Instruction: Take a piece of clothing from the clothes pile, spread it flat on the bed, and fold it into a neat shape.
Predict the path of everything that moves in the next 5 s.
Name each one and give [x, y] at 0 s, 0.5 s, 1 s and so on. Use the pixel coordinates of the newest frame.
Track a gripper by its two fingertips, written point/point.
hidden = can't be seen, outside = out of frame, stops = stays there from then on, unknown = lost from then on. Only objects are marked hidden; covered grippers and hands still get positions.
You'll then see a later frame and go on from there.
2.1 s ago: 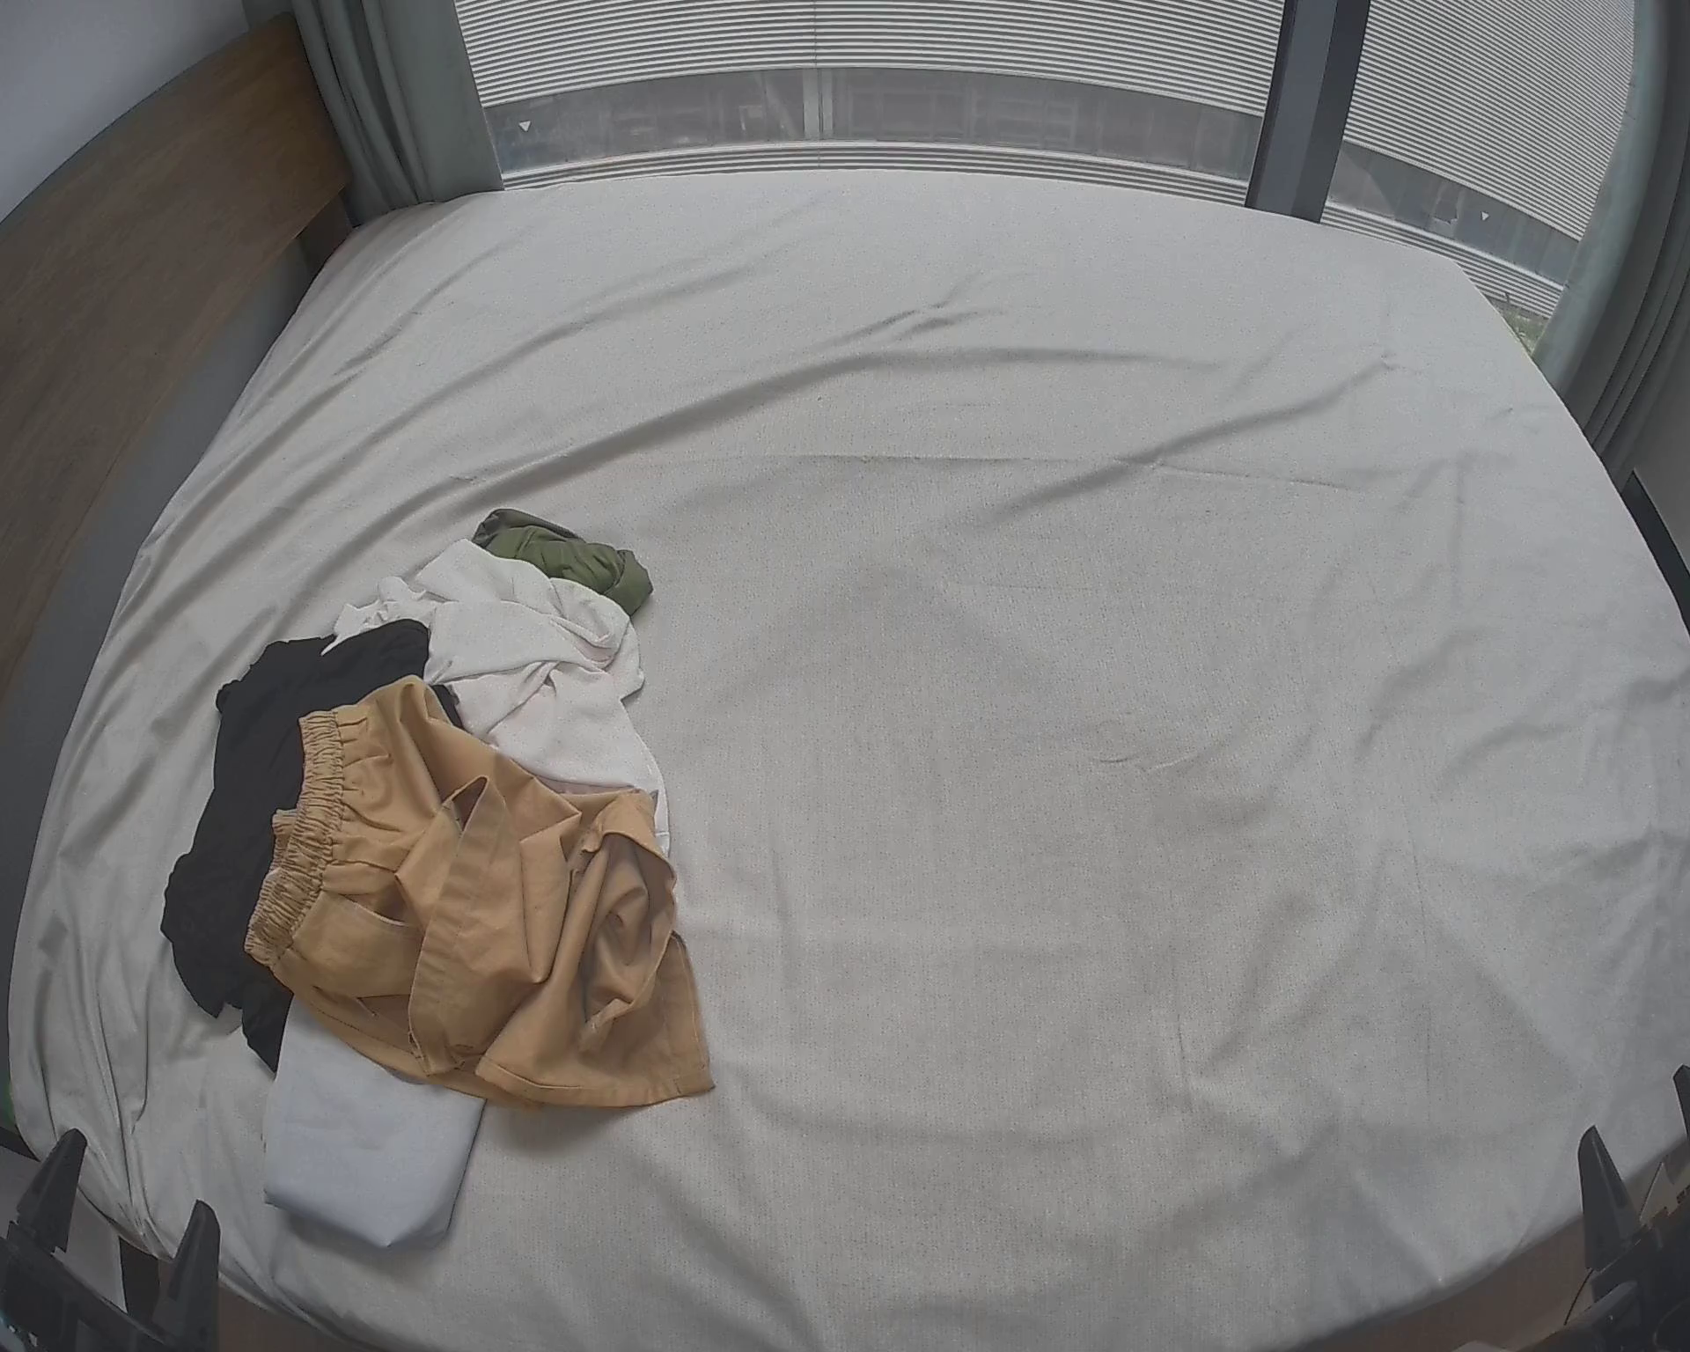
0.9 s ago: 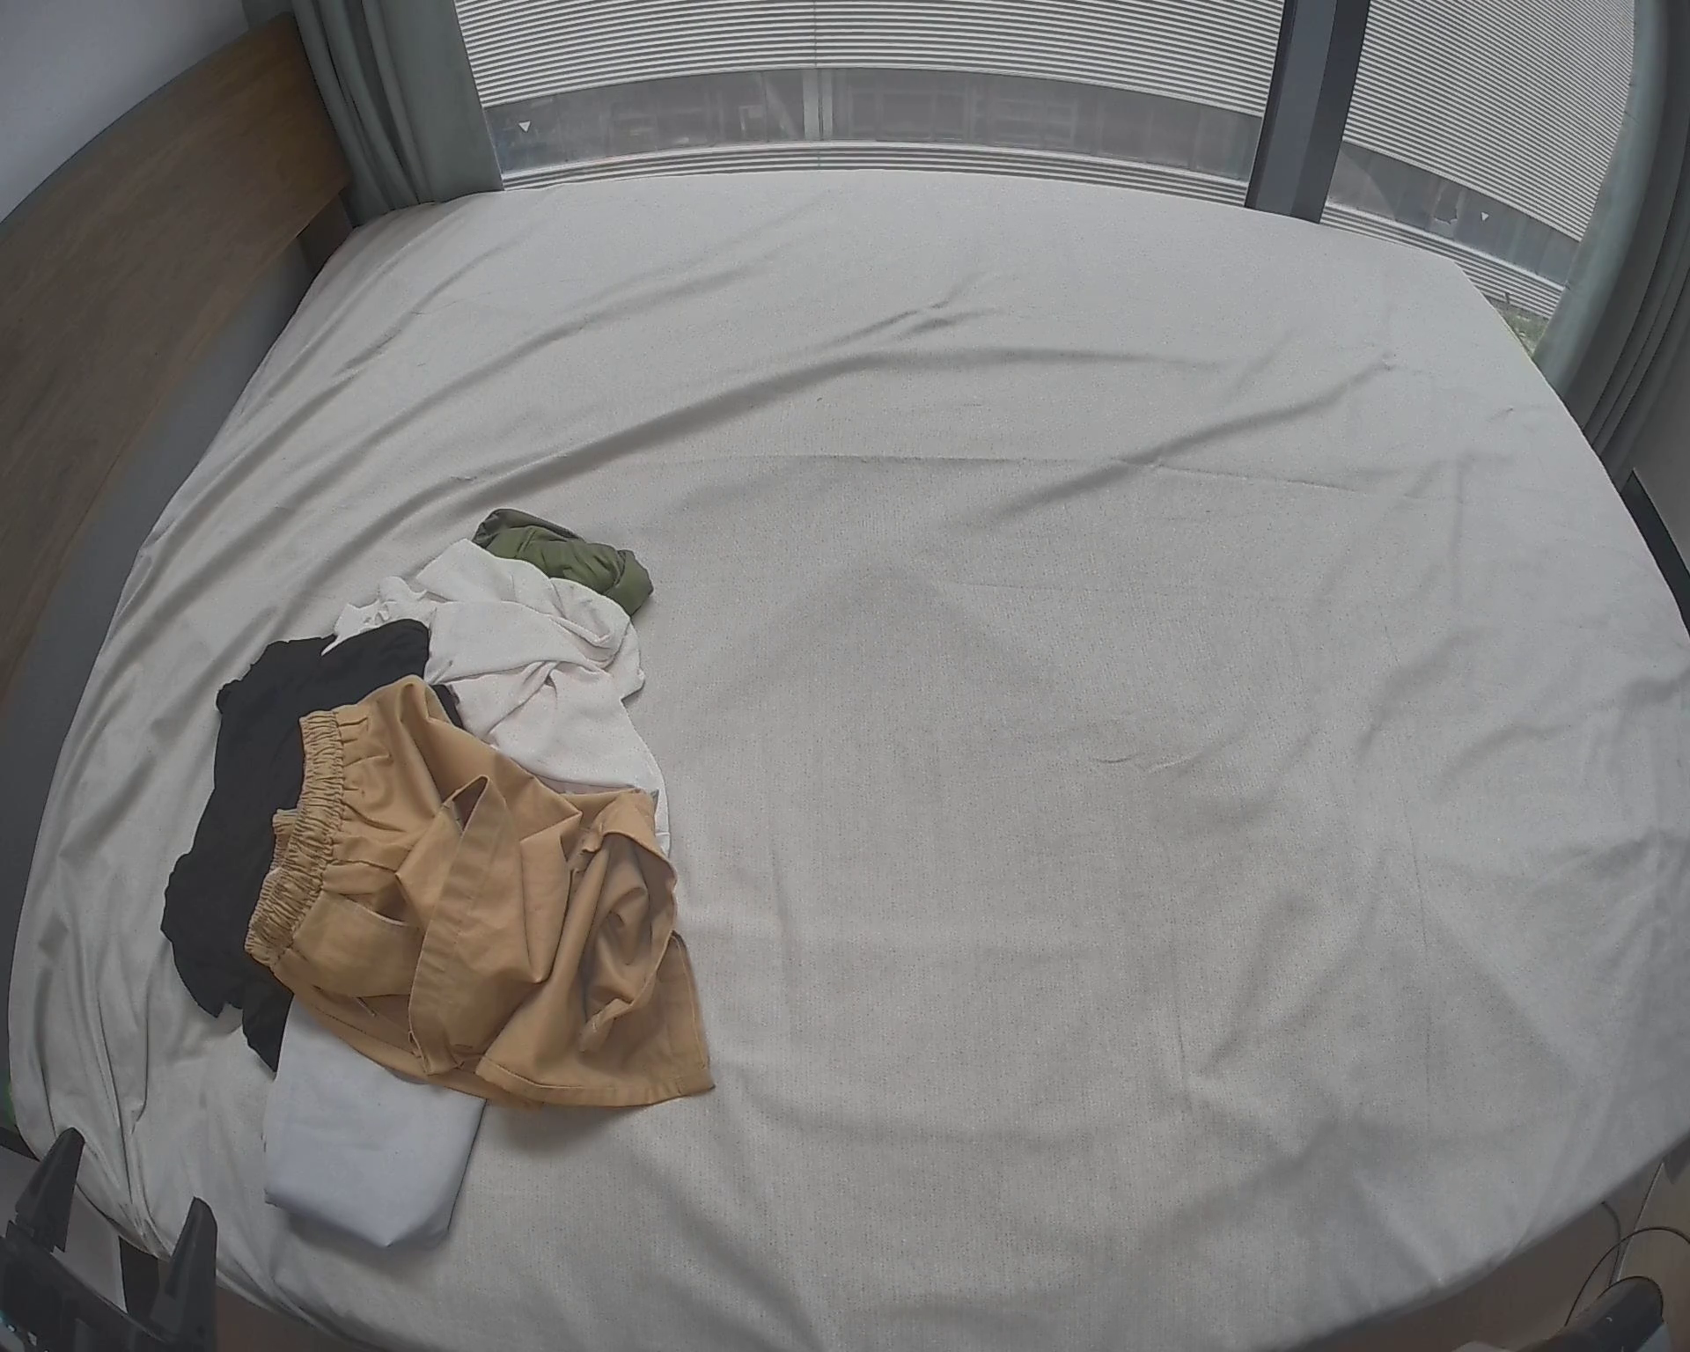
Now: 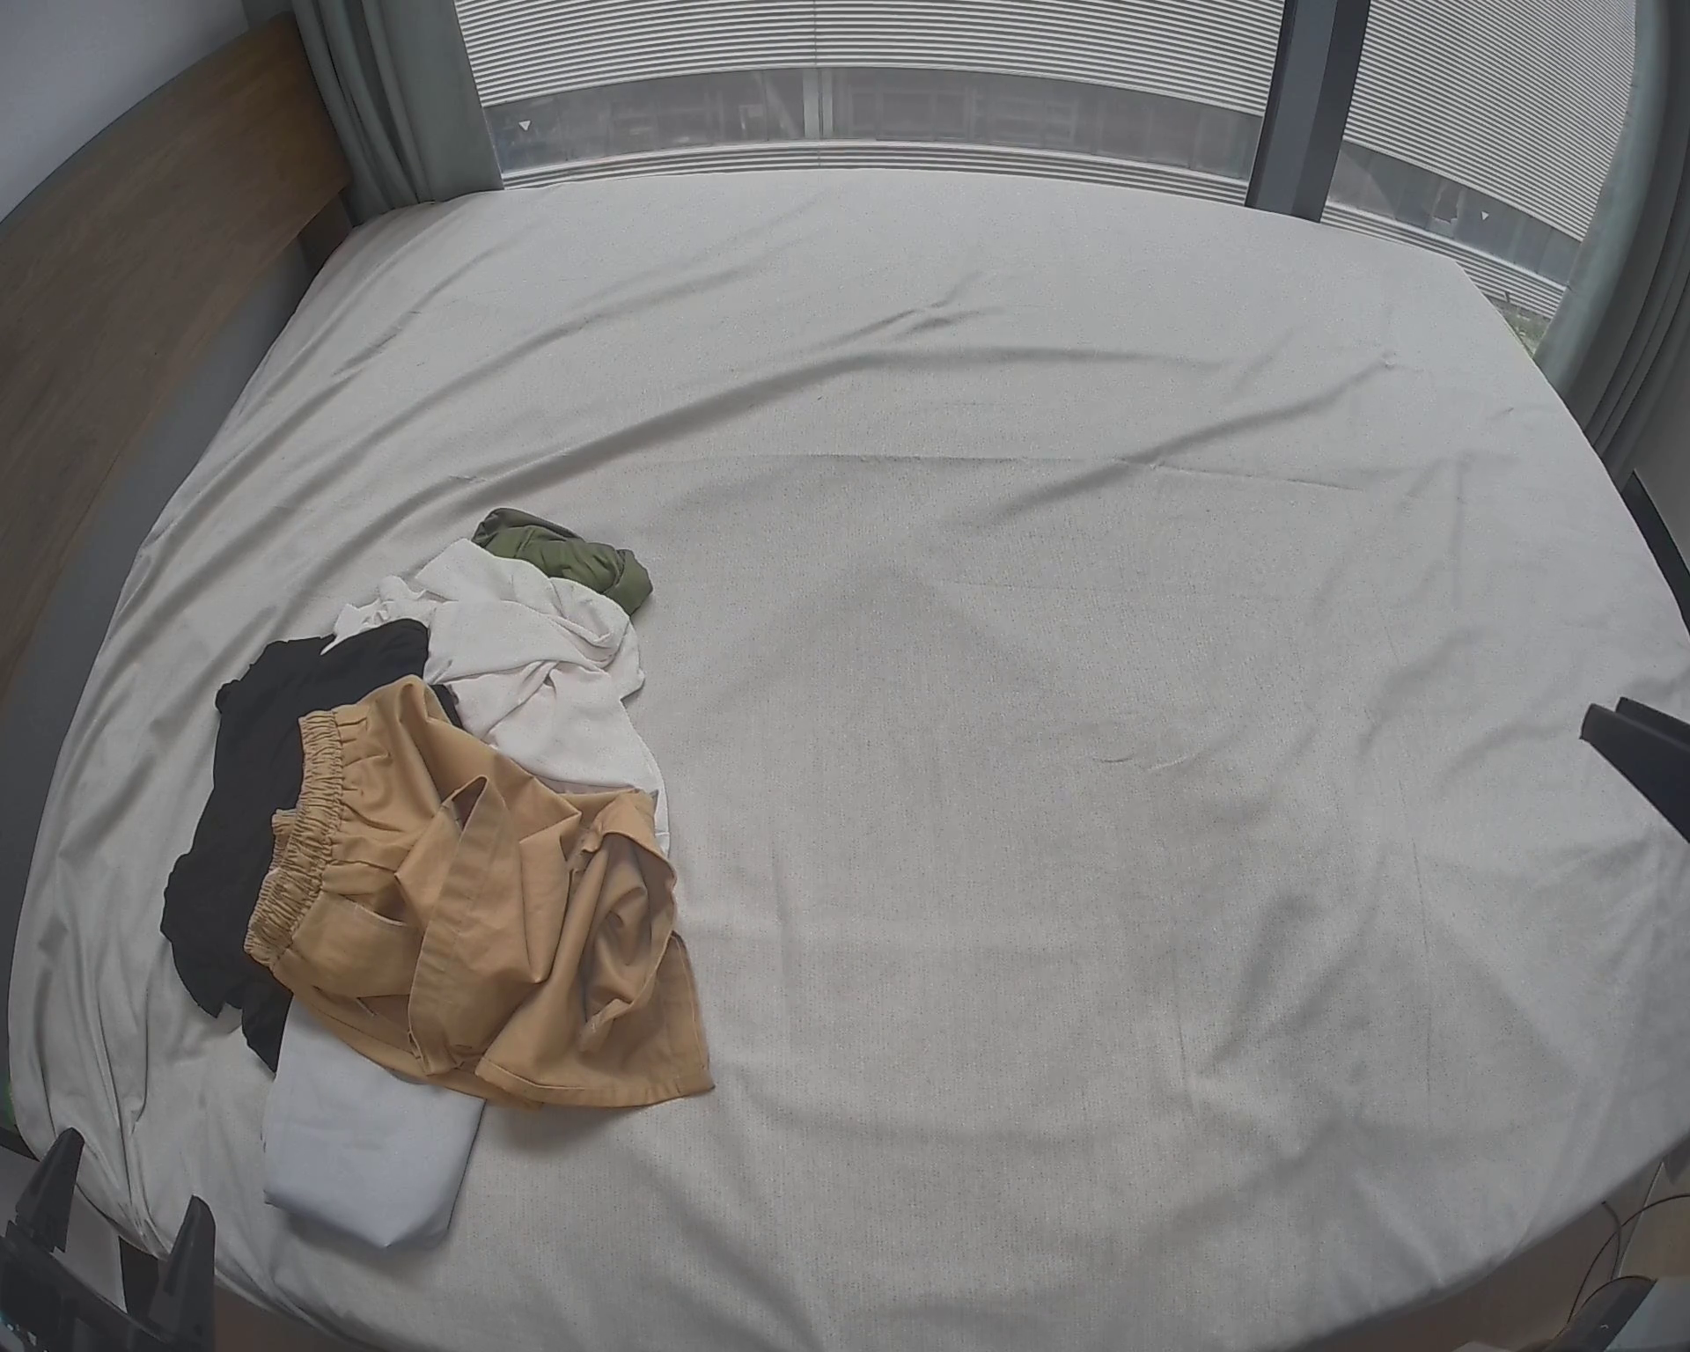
robot's right gripper: [1591, 696]/[1619, 693] [1445, 727]/[1489, 737] [1300, 772]/[1367, 772] [1164, 832]/[1252, 815] [982, 881]/[1094, 856] [822, 898]/[945, 877] [721, 961]/[845, 935] [669, 1022]/[789, 992] [638, 1037]/[759, 1006] [615, 1062]/[733, 1033] [589, 1068]/[708, 1045]

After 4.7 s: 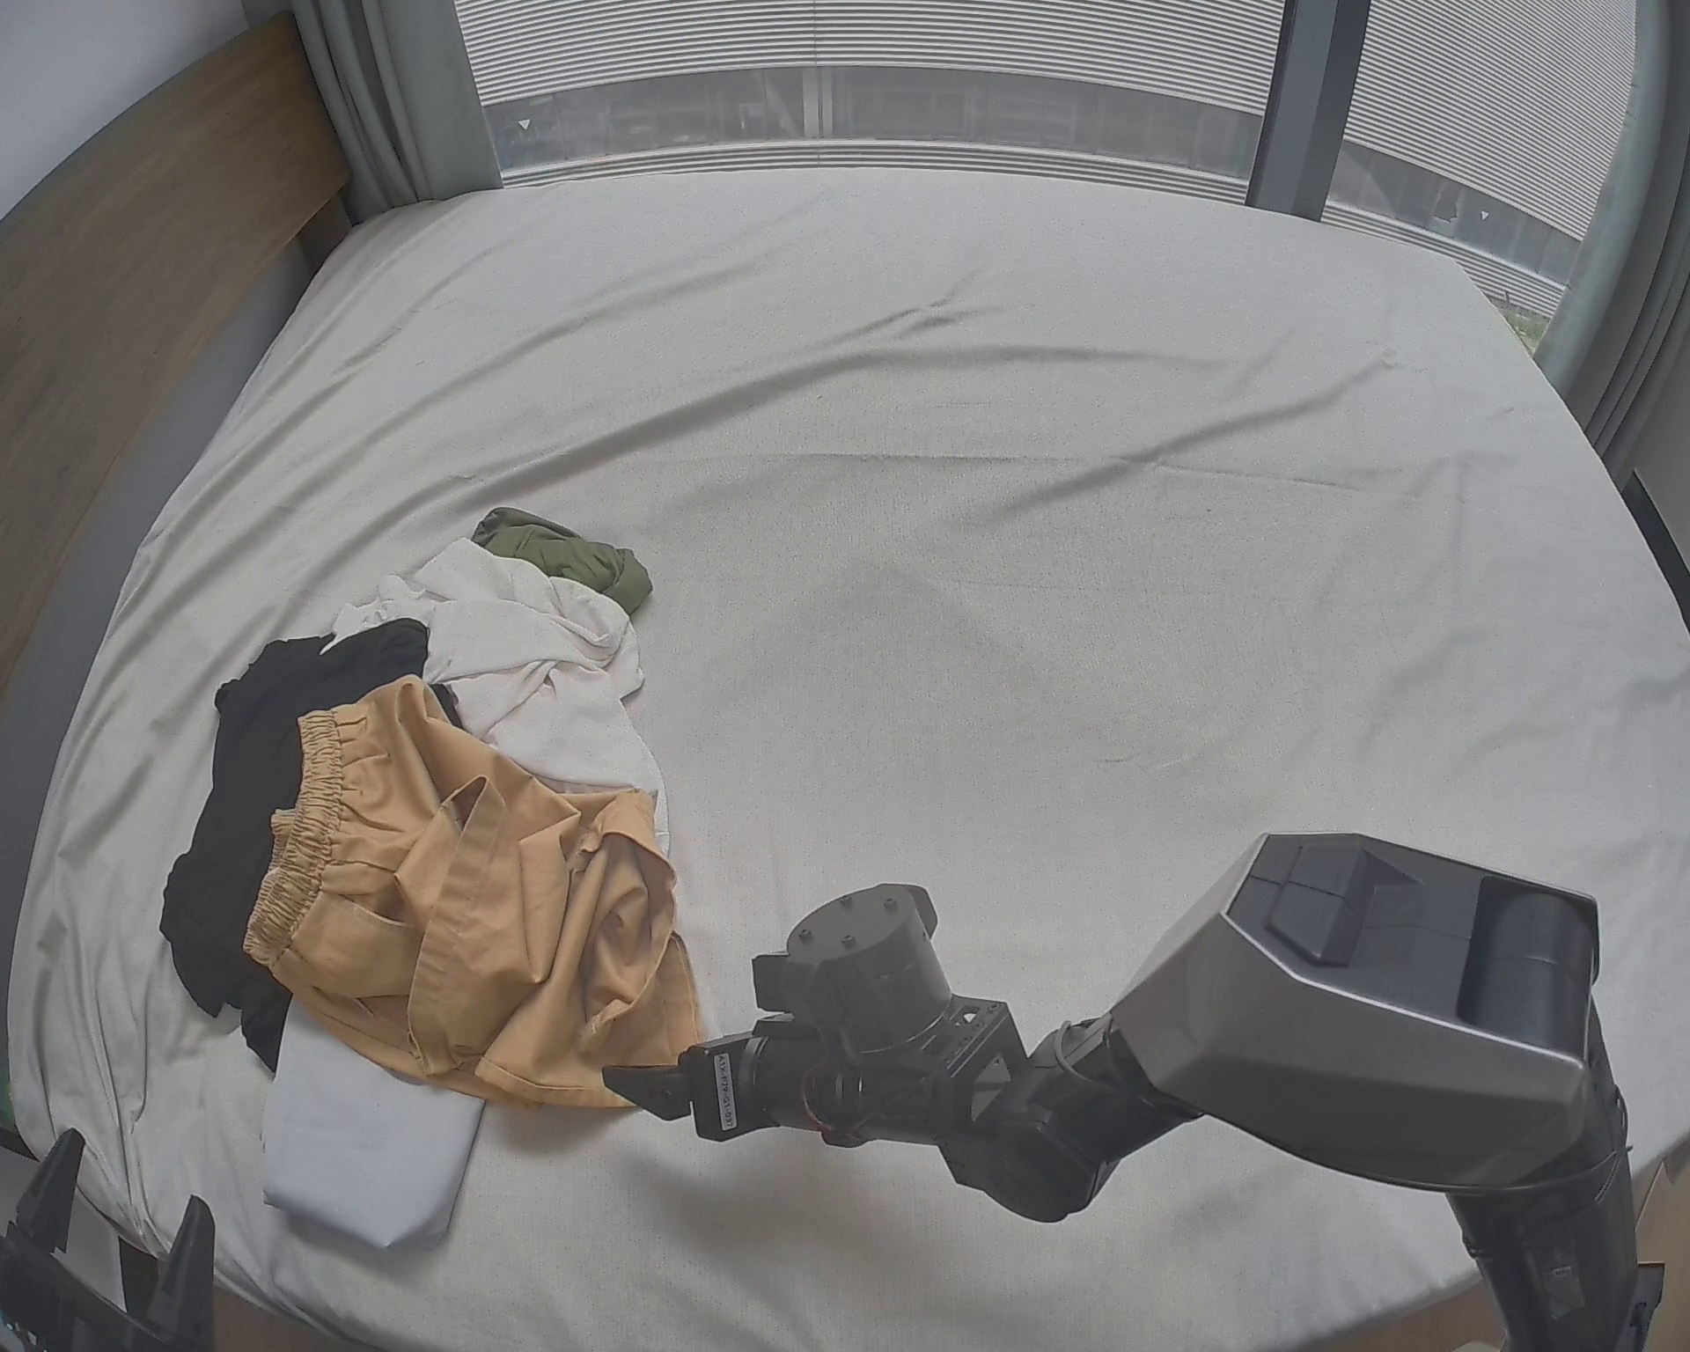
tan shorts: [483, 914] [483, 914] [483, 914] [490, 917] [510, 924] [539, 929] [581, 932] [636, 945] [684, 969] [734, 1001] [782, 1030]
robot's right gripper: [605, 1064]/[723, 1036] [584, 1075]/[702, 1052] [625, 1071]/[667, 1064] [670, 1070]/[677, 1069] [764, 1054]/[771, 1053] [853, 1026]/[861, 1026] [899, 1020]/[907, 1019] [960, 1050]/[968, 1049] [1016, 1090]/[1023, 1089] [1070, 1135]/[1077, 1132] [1136, 1166]/[1143, 1163]

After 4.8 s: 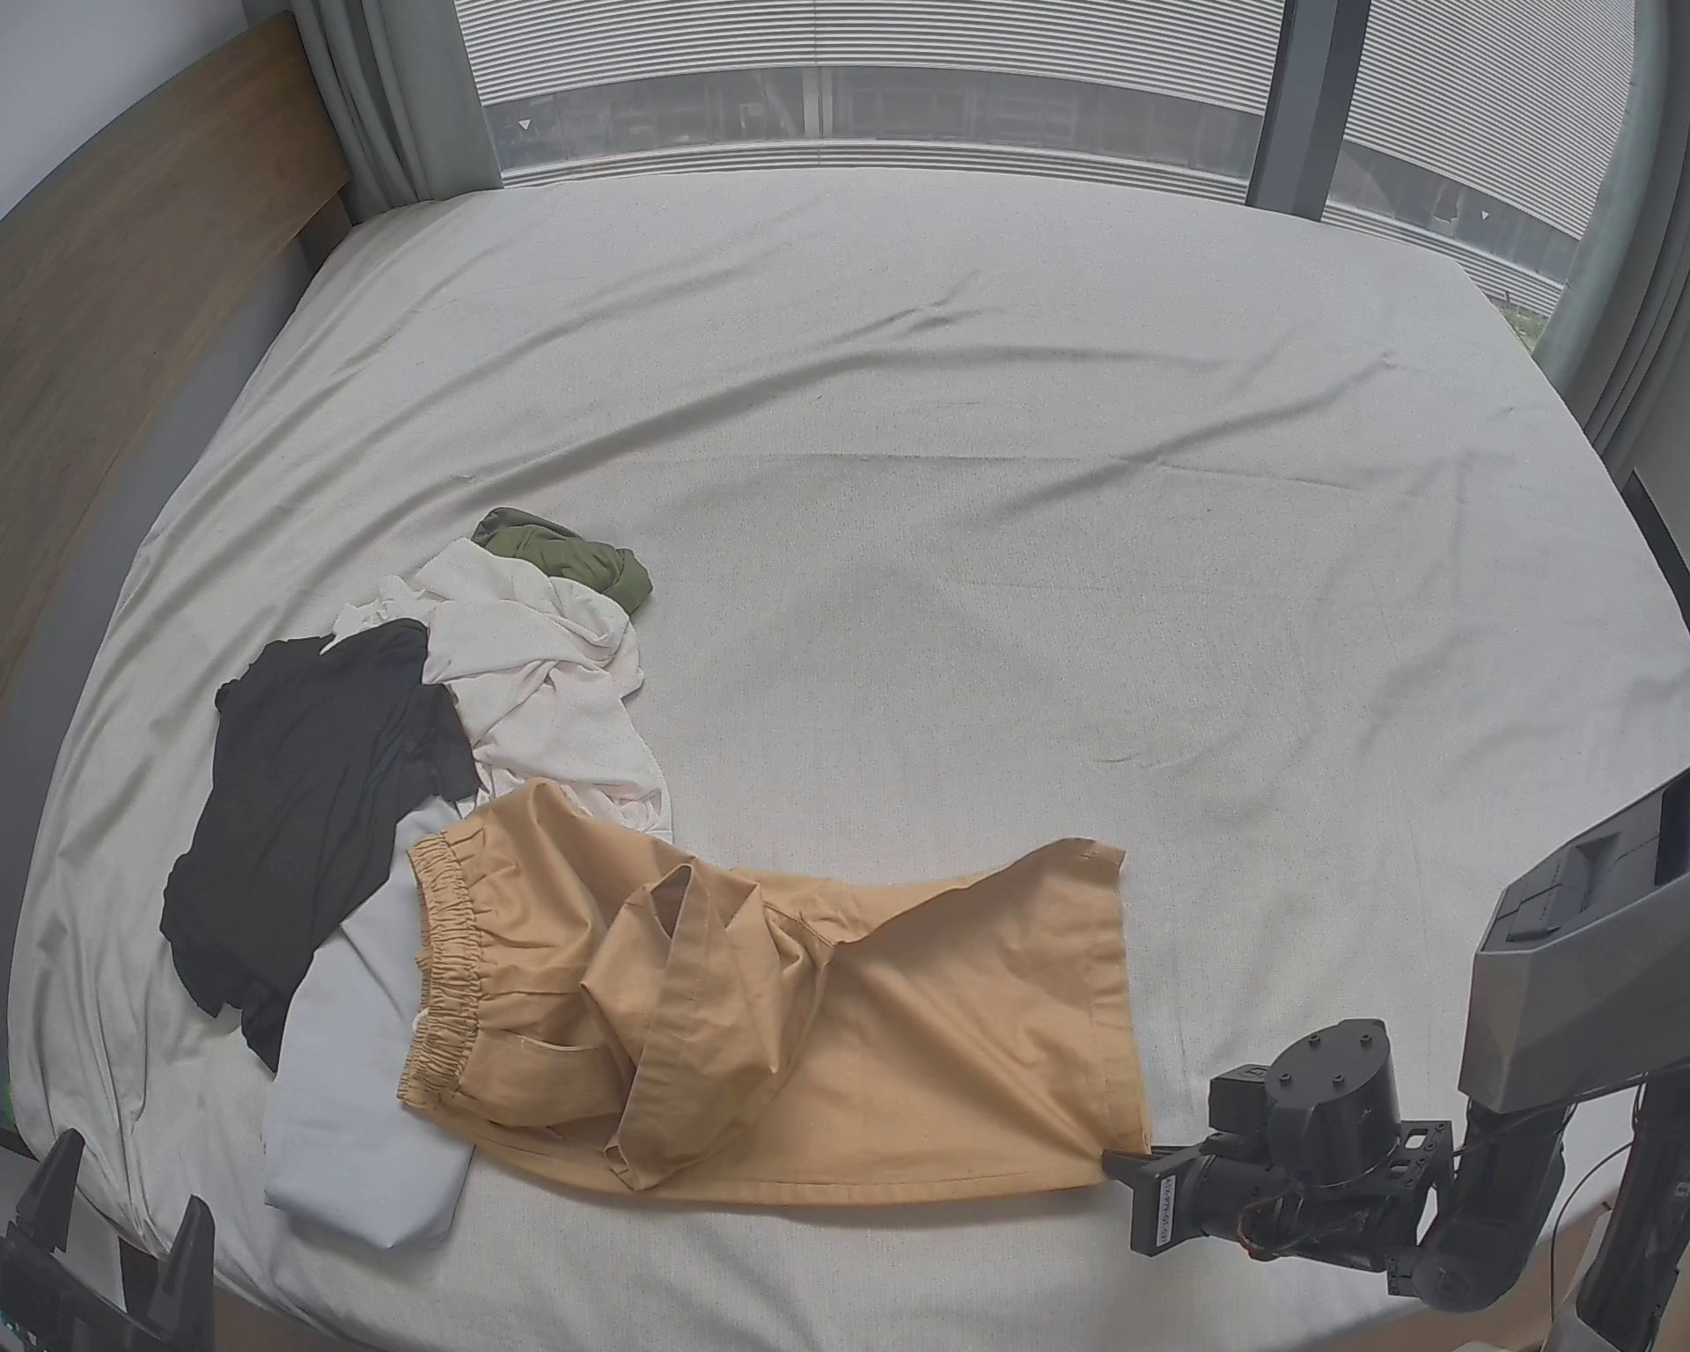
tan shorts: [768, 1022] [803, 1042] [837, 1062] [882, 1077] [927, 1092] [959, 1104] [974, 1111] stops
robot's right gripper: [1113, 1153]/[1120, 1151] [1152, 1169]/[1159, 1166] [1186, 1174]/[1193, 1172] [1251, 1139]/[1257, 1137] [1299, 1162]/[1305, 1160] [1325, 1169]/[1331, 1167] [1335, 1178]/[1342, 1177] [1298, 1184]/[1381, 1161] [1303, 1060]/[1403, 1027] [1171, 1027]/[1270, 956] [1014, 1043]/[1130, 963]

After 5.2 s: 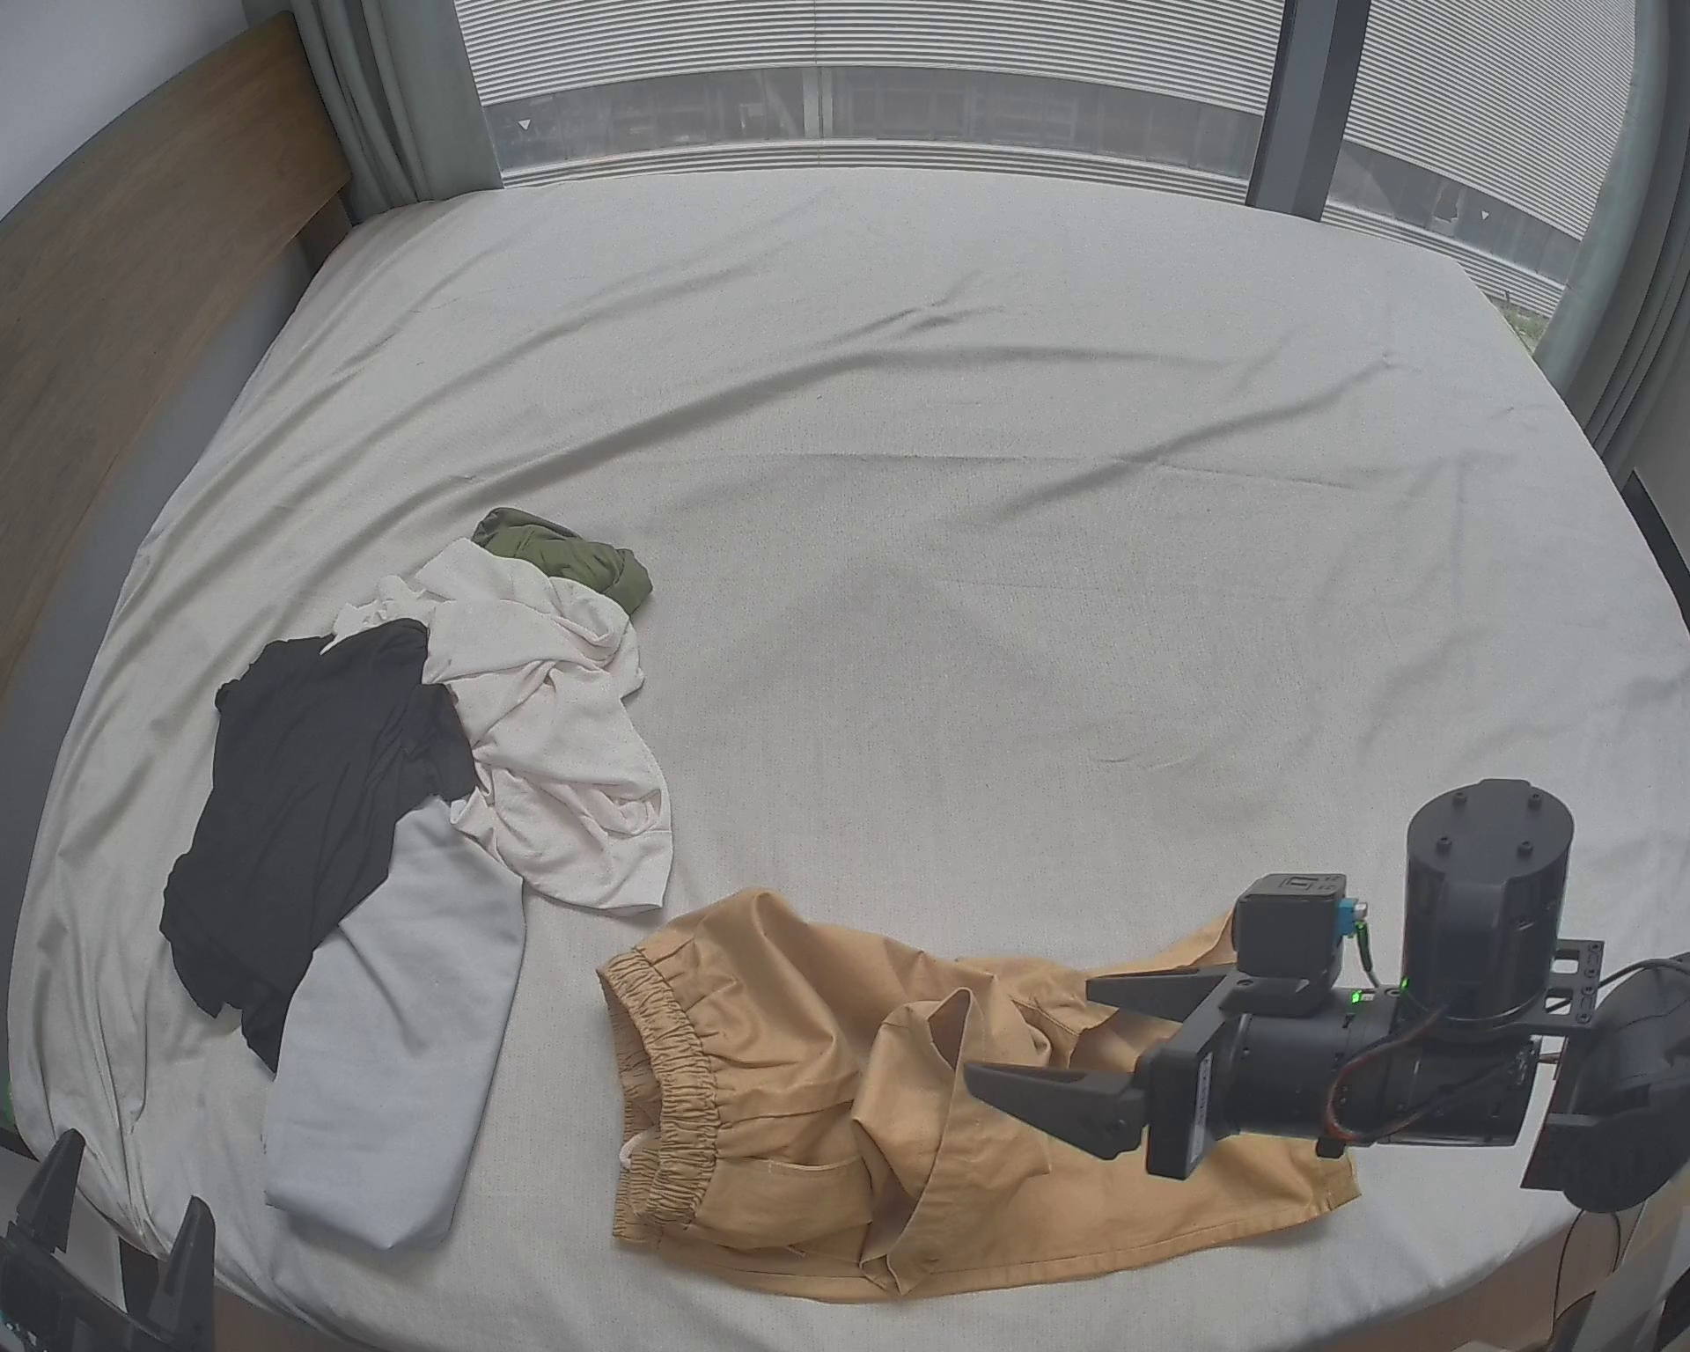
robot's right gripper: [959, 1067]/[1081, 982] [863, 1100]/[992, 1011] [813, 1167]/[942, 1071] [785, 1196]/[912, 1104] [853, 1189]/[976, 1107] [909, 1154]/[1031, 1083] [956, 1131]/[1075, 1063] [928, 1102]/[1052, 1012] [881, 1117]/[1006, 1031] [855, 1097]/[980, 1022] [952, 1041]/[957, 1038]

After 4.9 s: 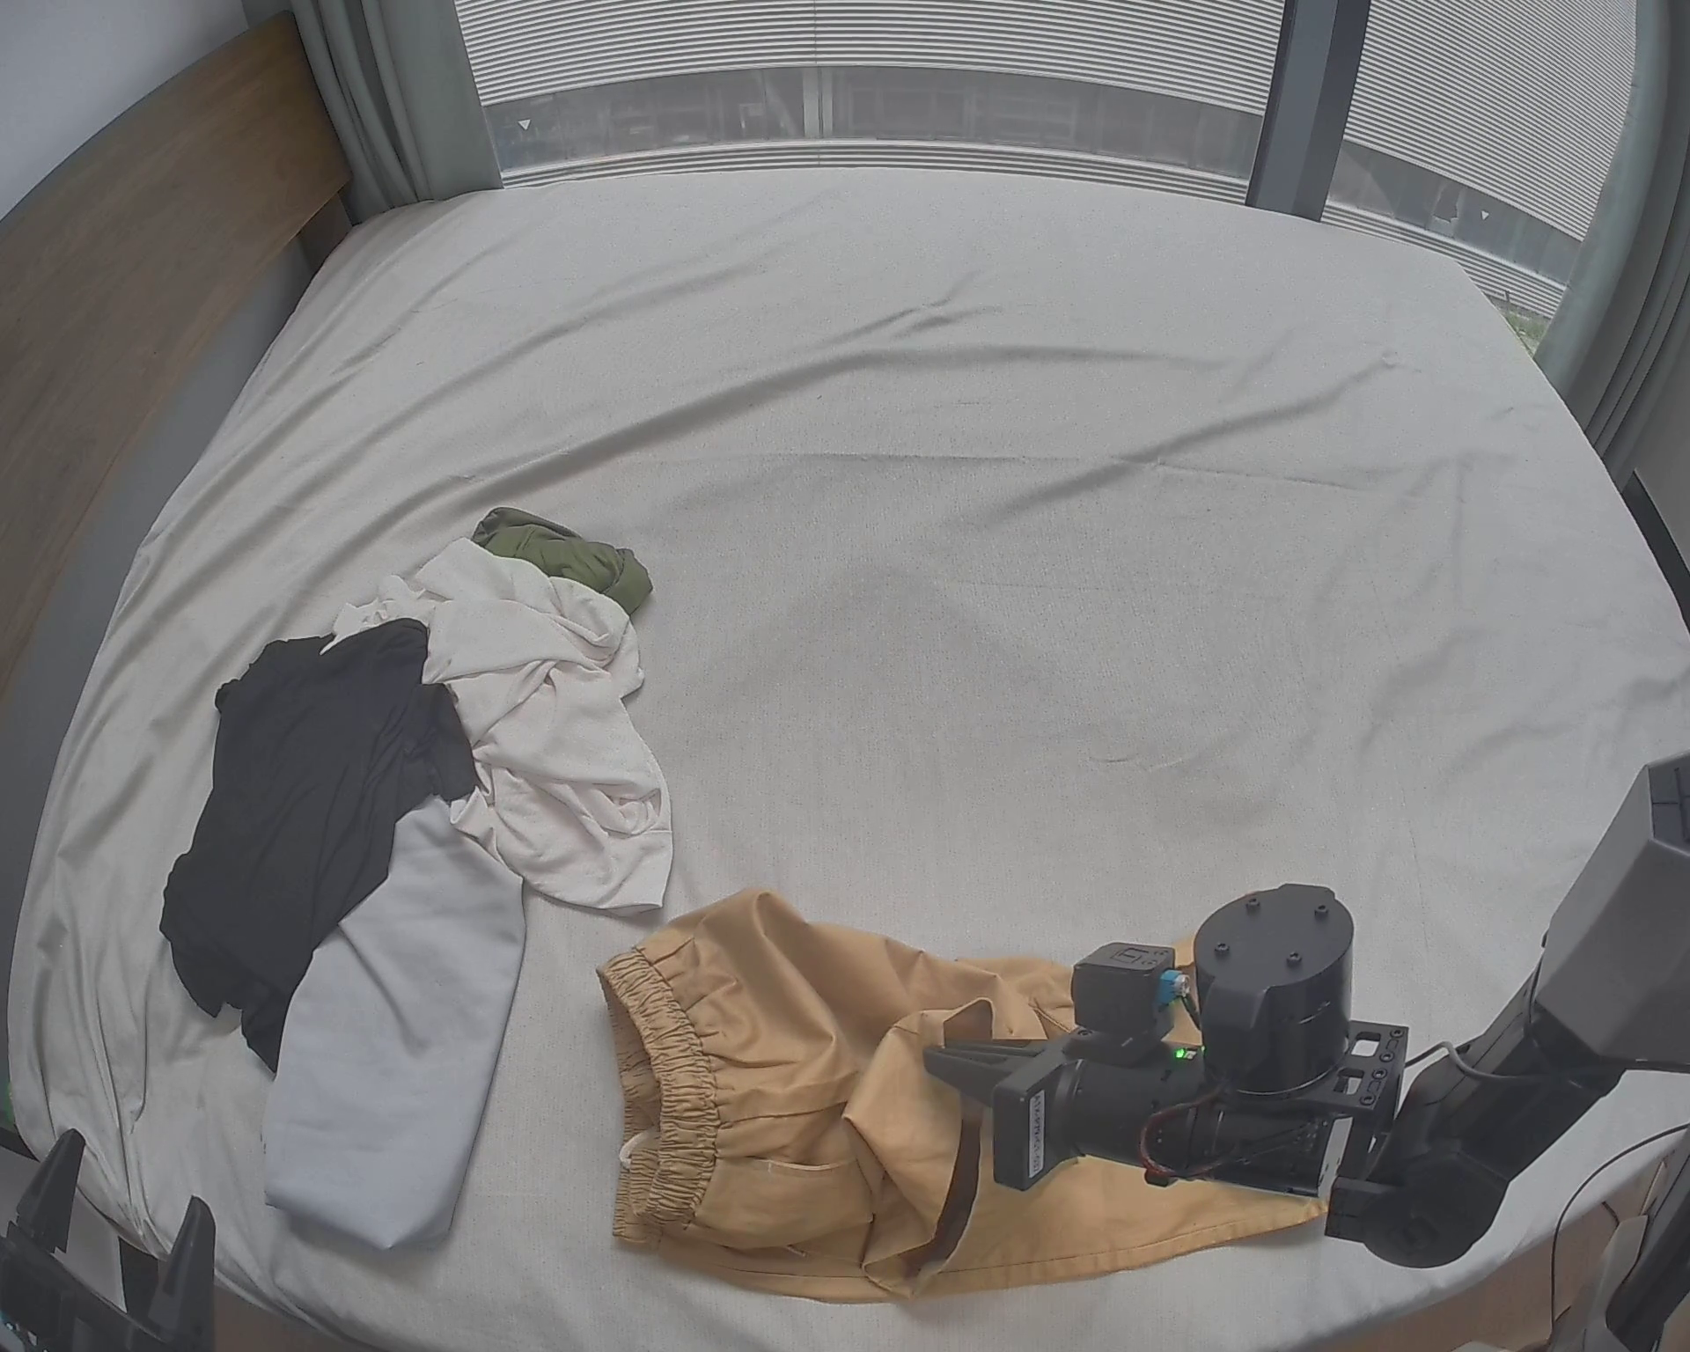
robot's right gripper: [932, 1044]/[938, 1041] [1078, 1024]/[1083, 1021] [1097, 1055]/[1101, 1052] [1081, 1076]/[1085, 1073] [1008, 1103]/[1100, 1045] [957, 1070]/[1052, 1012] [929, 1095]/[1026, 1033] [905, 1078]/[1004, 1018] [954, 1038]/[961, 1034] [983, 1045]/[988, 1042] [1088, 997]/[1092, 994]

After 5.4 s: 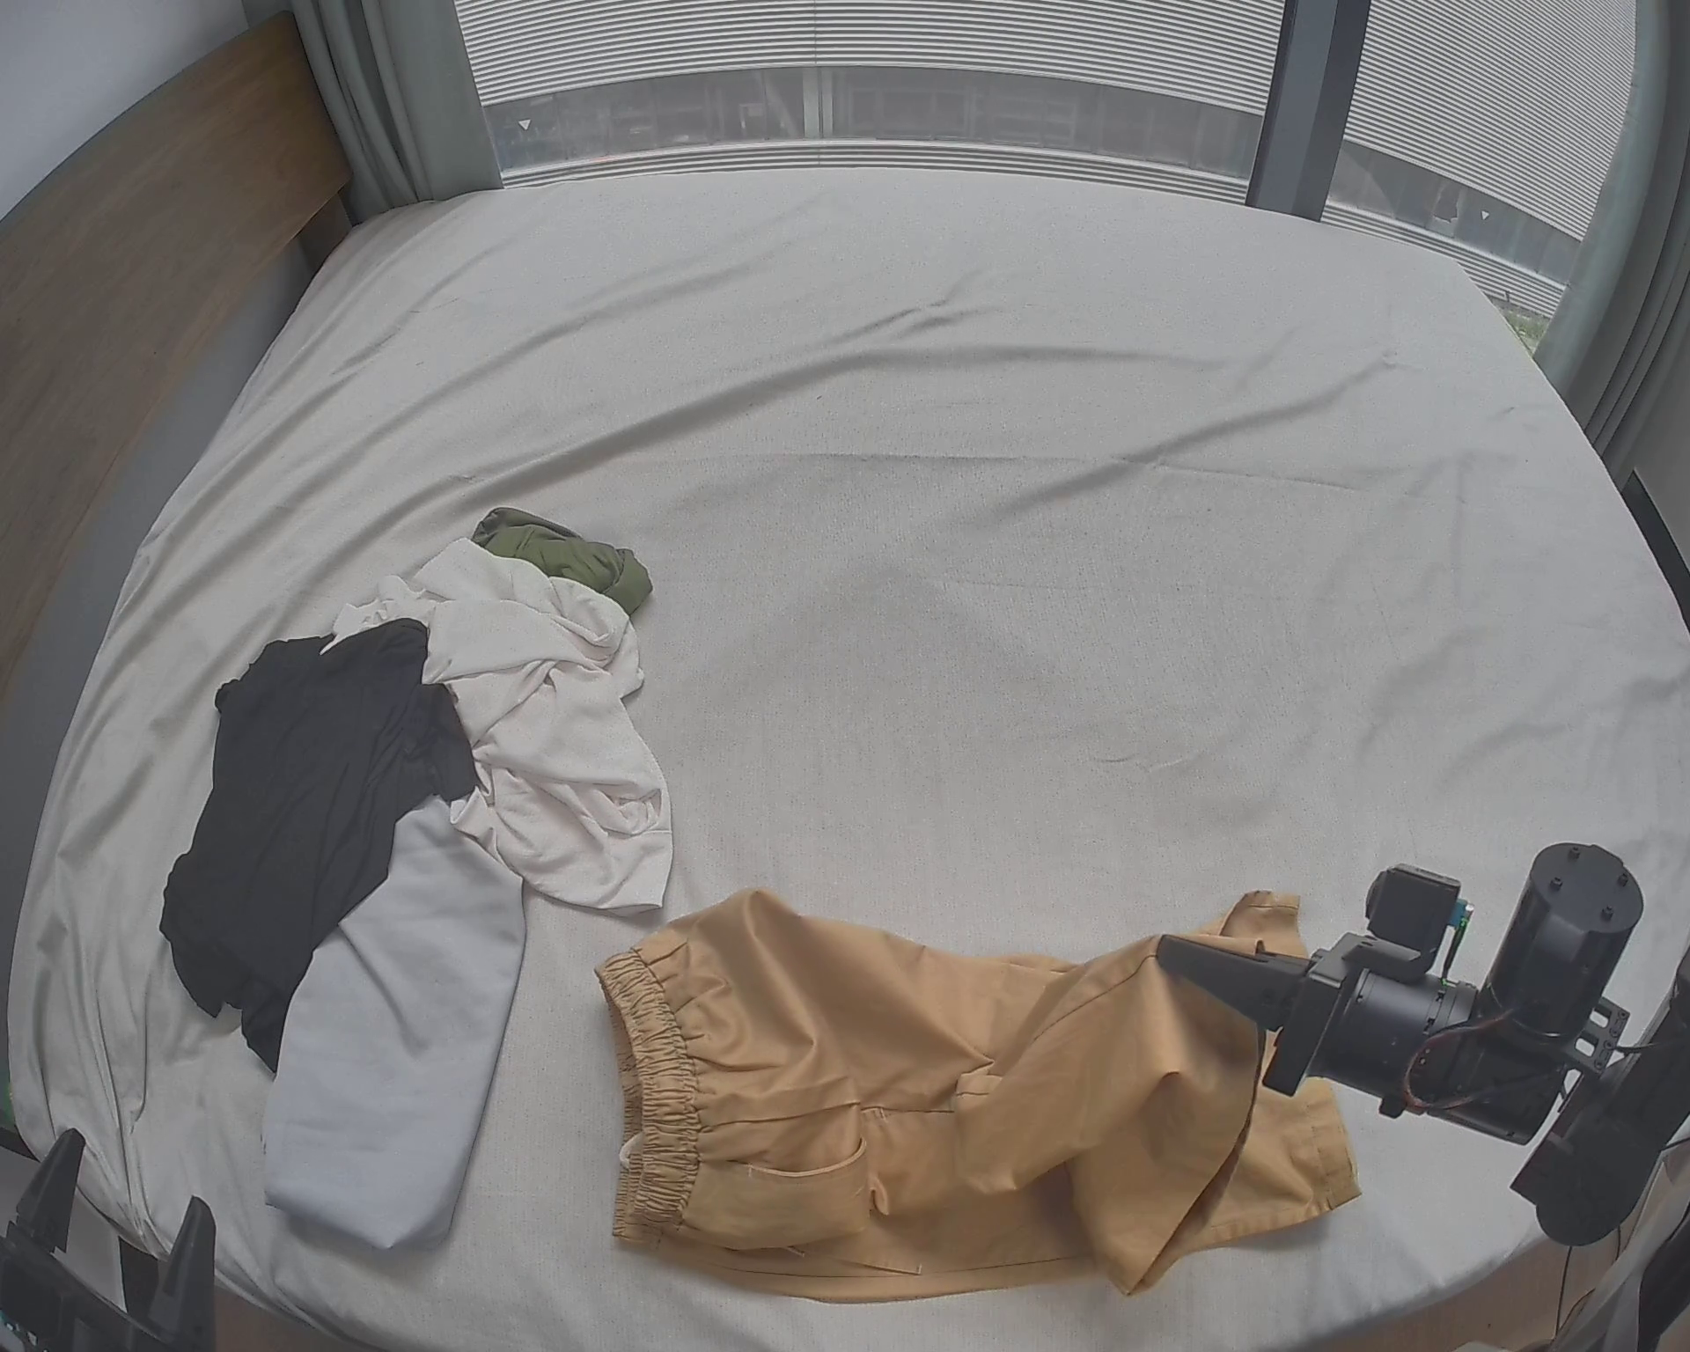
robot's left gripper: [79, 1132]/[196, 1201] [82, 1130]/[207, 1211] outside/[35, 1085] [58, 708]/[119, 746] [287, 712]/[365, 739] [398, 892]/[493, 952] [474, 1039]/[568, 1105] [551, 1092]/[647, 1150] [609, 1127]/[707, 1185] [629, 1144]/[724, 1199] [691, 1104]/[783, 1161]
robot's right gripper: [1174, 932]/[1177, 930] [1227, 873]/[1229, 872] [1233, 867]/[1236, 866] [1234, 869]/[1237, 868] [1232, 878]/[1235, 878] stops

